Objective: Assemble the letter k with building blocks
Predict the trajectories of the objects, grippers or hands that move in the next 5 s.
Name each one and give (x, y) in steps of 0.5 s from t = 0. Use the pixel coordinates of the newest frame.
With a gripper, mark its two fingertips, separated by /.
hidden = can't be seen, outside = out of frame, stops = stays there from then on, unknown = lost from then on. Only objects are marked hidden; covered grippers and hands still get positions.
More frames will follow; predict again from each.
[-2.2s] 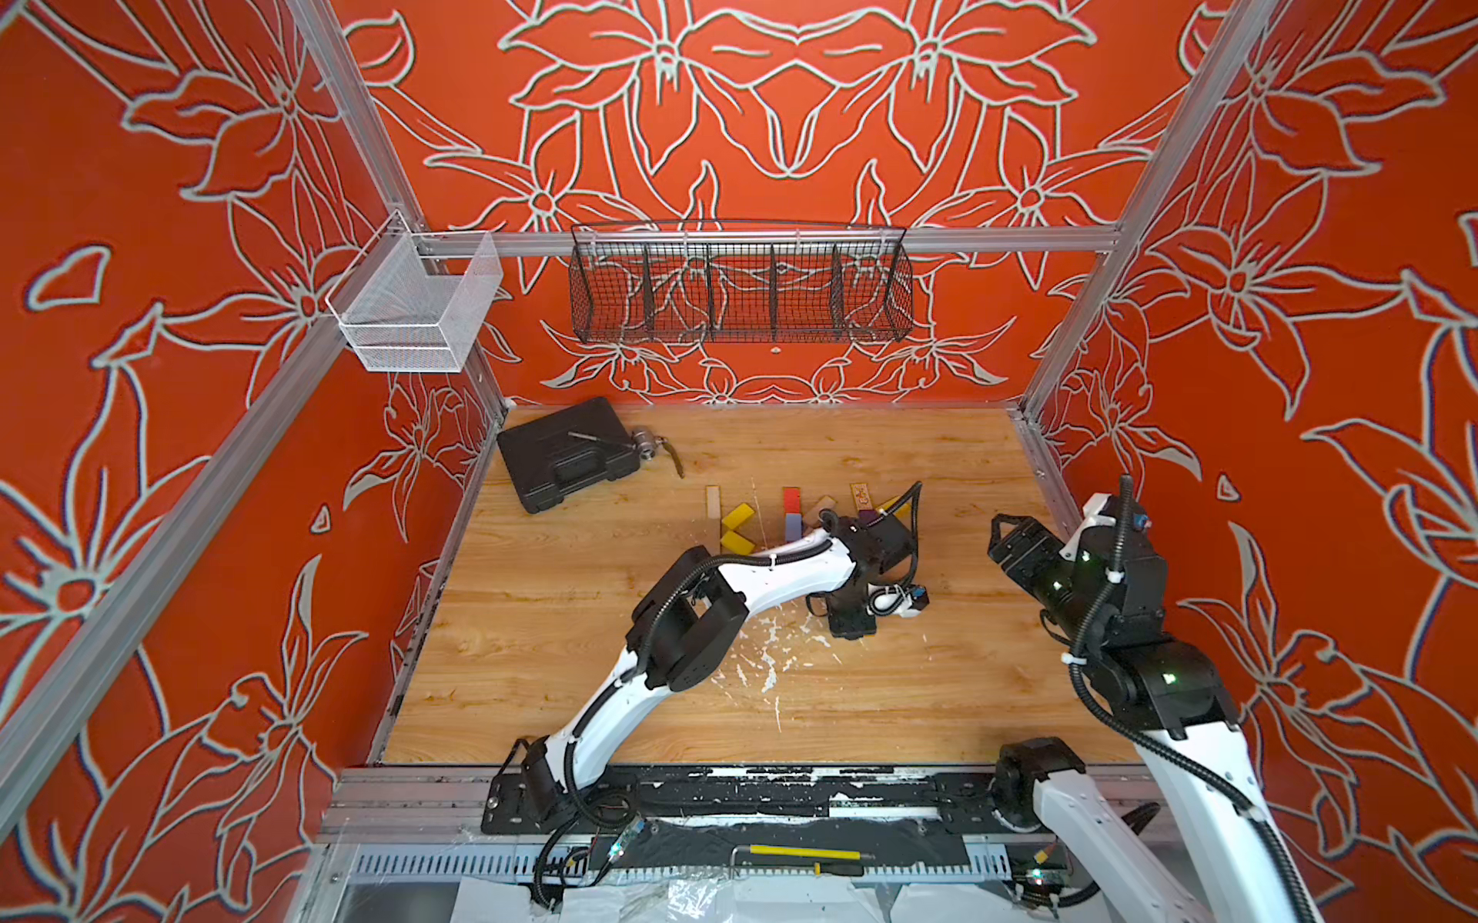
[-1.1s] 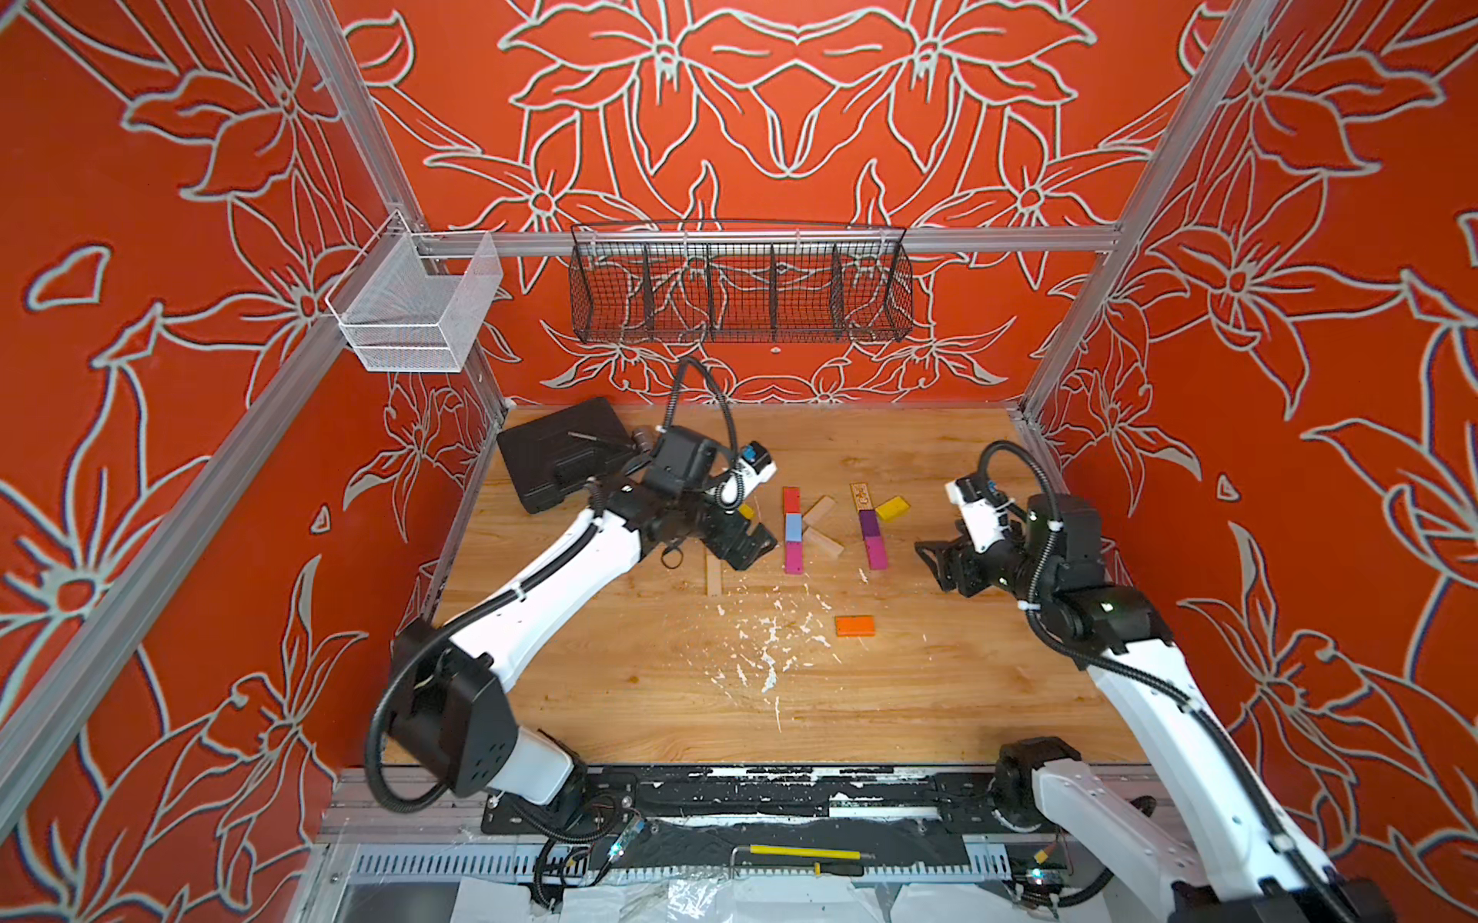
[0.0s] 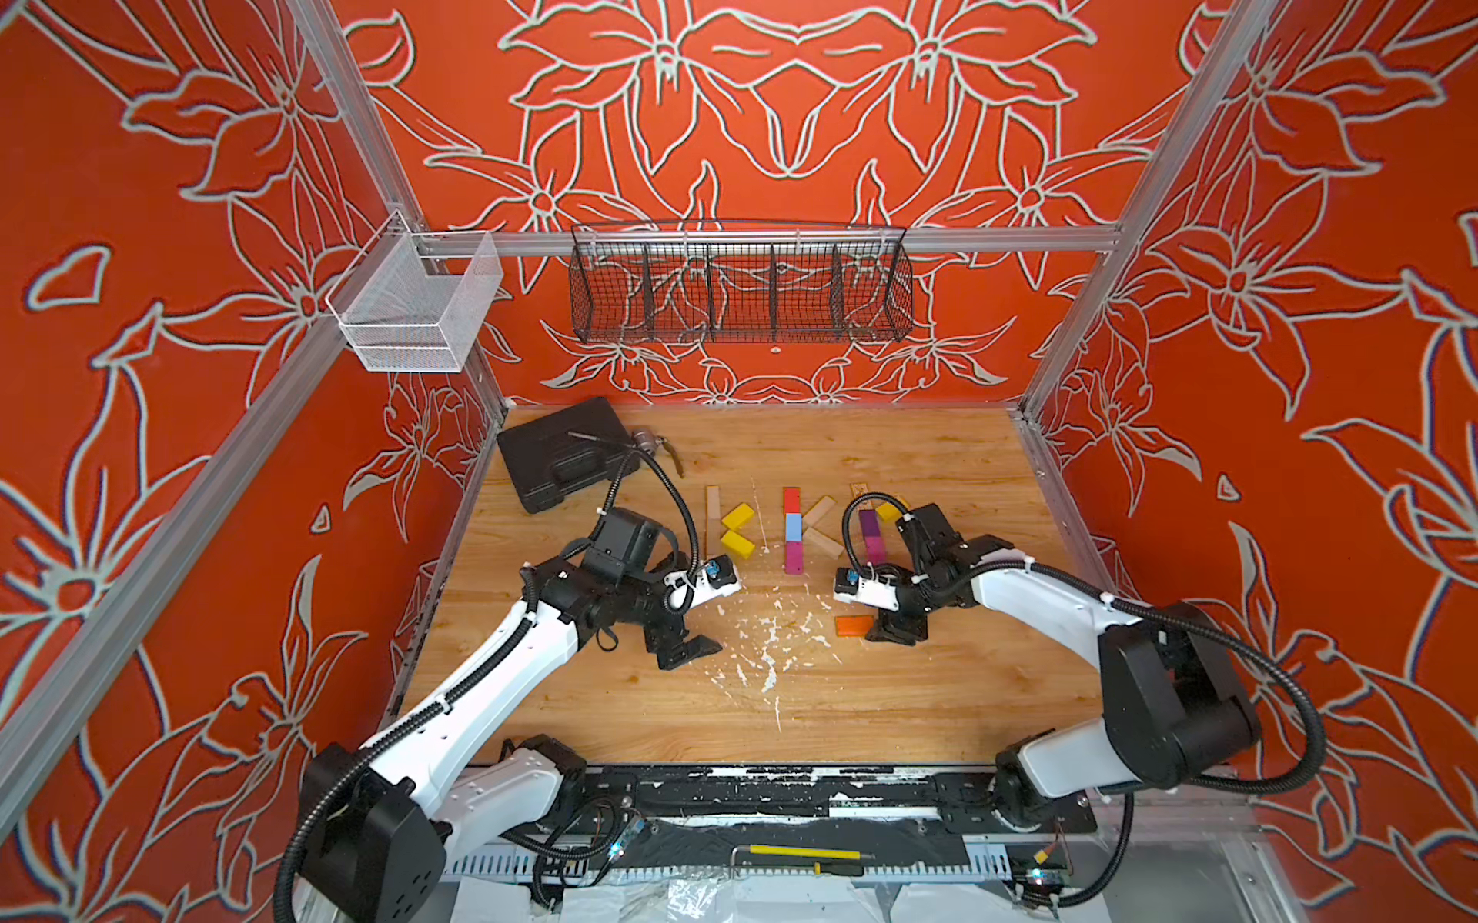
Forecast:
orange block: (854, 625) (854, 625) (859, 615) (884, 567) (915, 537) (908, 534) stops
left gripper: (695, 655)/(721, 646) (693, 654)/(718, 645) (696, 649)/(721, 640) (721, 629)/(746, 620) (732, 616)/(757, 607) stops
right gripper: (868, 637)/(873, 618) (858, 635)/(863, 616) (859, 624)/(864, 606) (883, 577)/(893, 561) (913, 549)/(925, 532) (907, 546)/(919, 530) (900, 545)/(912, 528) (896, 546)/(907, 528) (895, 545)/(906, 527) (894, 545)/(905, 526) (894, 530)/(906, 513)

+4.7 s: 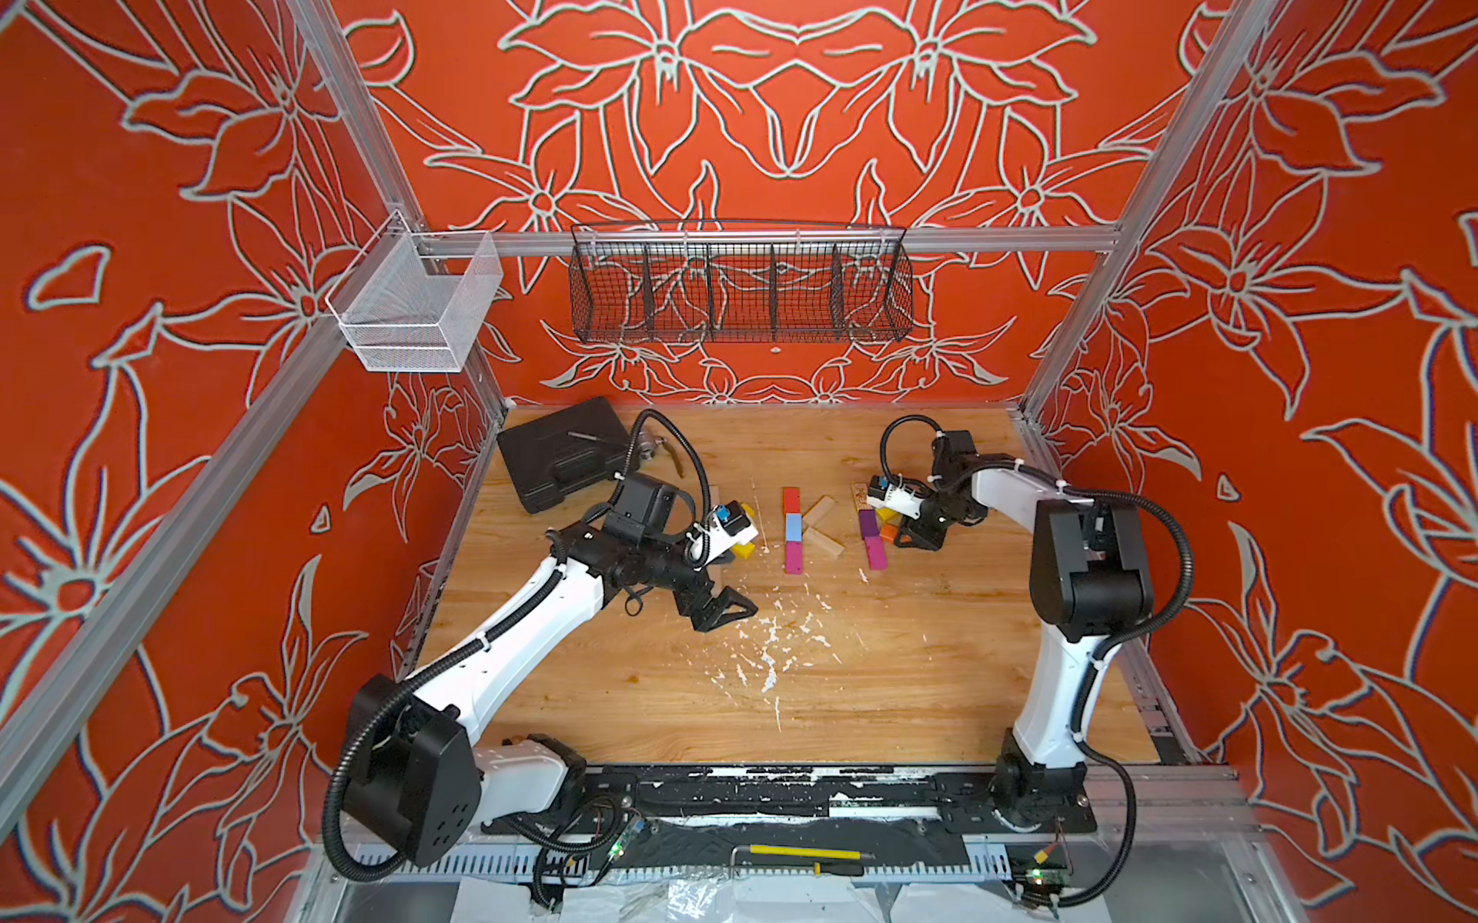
left gripper: (732, 618)/(757, 609) (732, 617)/(757, 608) (732, 616)/(757, 607) (732, 615)/(757, 606) (732, 611)/(757, 601) (732, 611)/(757, 600) (732, 611)/(757, 600) (732, 611)/(756, 600) (711, 587)/(734, 565) (668, 577)/(675, 539) (634, 592)/(633, 552)
right gripper: (894, 545)/(905, 526) (895, 520)/(907, 504) (893, 496)/(902, 482) (874, 479)/(876, 469) (856, 493)/(871, 493) (853, 498)/(871, 498) (852, 498)/(871, 498) (858, 482)/(874, 482) (908, 519)/(915, 490) (935, 560)/(939, 525) (936, 582)/(940, 548)

